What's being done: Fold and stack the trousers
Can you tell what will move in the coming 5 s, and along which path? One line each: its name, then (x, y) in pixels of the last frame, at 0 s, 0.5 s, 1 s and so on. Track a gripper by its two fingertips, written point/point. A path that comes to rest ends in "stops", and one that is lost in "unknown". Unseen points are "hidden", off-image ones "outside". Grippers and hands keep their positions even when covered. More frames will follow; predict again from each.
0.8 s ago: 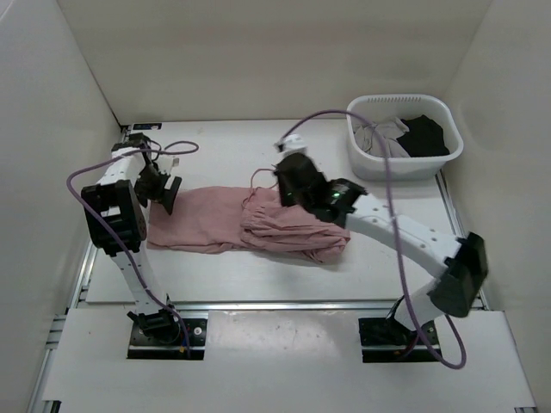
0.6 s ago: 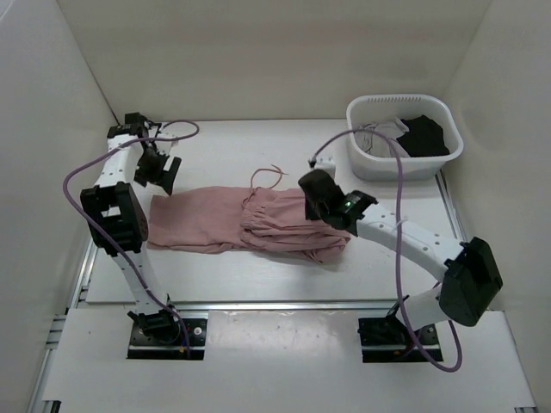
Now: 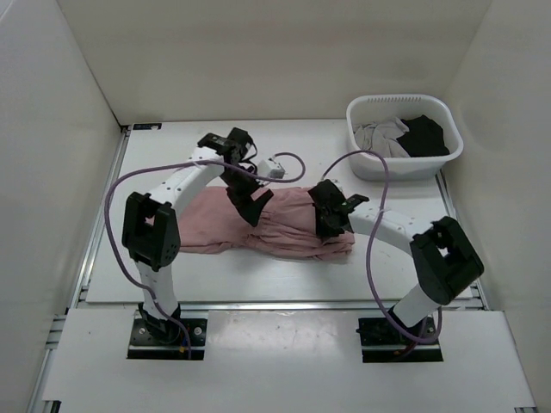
pink trousers: (252, 221) (256, 220) (279, 215) (301, 213) (297, 219) (287, 217) (280, 210) stops
robot's left gripper: (245, 208)/(256, 225) (246, 224)/(259, 241) (248, 206)/(262, 224) (185, 212)/(206, 225) (226, 224)/(235, 229) (236, 217)/(236, 217) (242, 199)/(243, 199) (214, 176)/(225, 180) (223, 157)/(234, 166) (224, 248)/(231, 254) (222, 225)/(234, 237)
robot's right gripper: (320, 233)/(324, 233) (338, 203)/(363, 213) (340, 226)/(340, 226) (384, 172)/(385, 172) (286, 195)/(287, 195) (266, 199)/(267, 199) (254, 199)/(255, 198) (234, 200)/(255, 187) (312, 203)/(312, 203) (324, 210)/(324, 210) (329, 206)/(335, 207)

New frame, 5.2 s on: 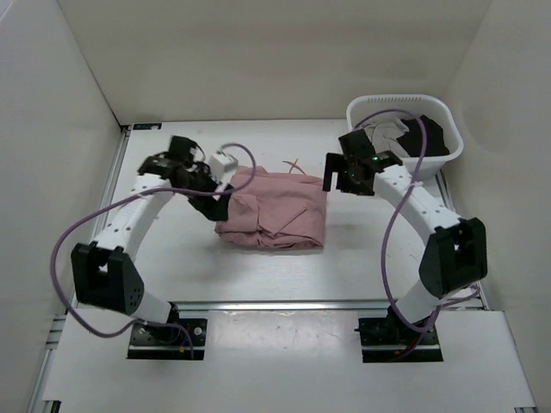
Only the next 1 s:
robot's left gripper: (211, 204)/(227, 218) (109, 199)/(136, 194) (102, 207)/(129, 199)
robot's right gripper: (328, 190)/(357, 193) (400, 184)/(434, 193) (405, 189)/(440, 196)

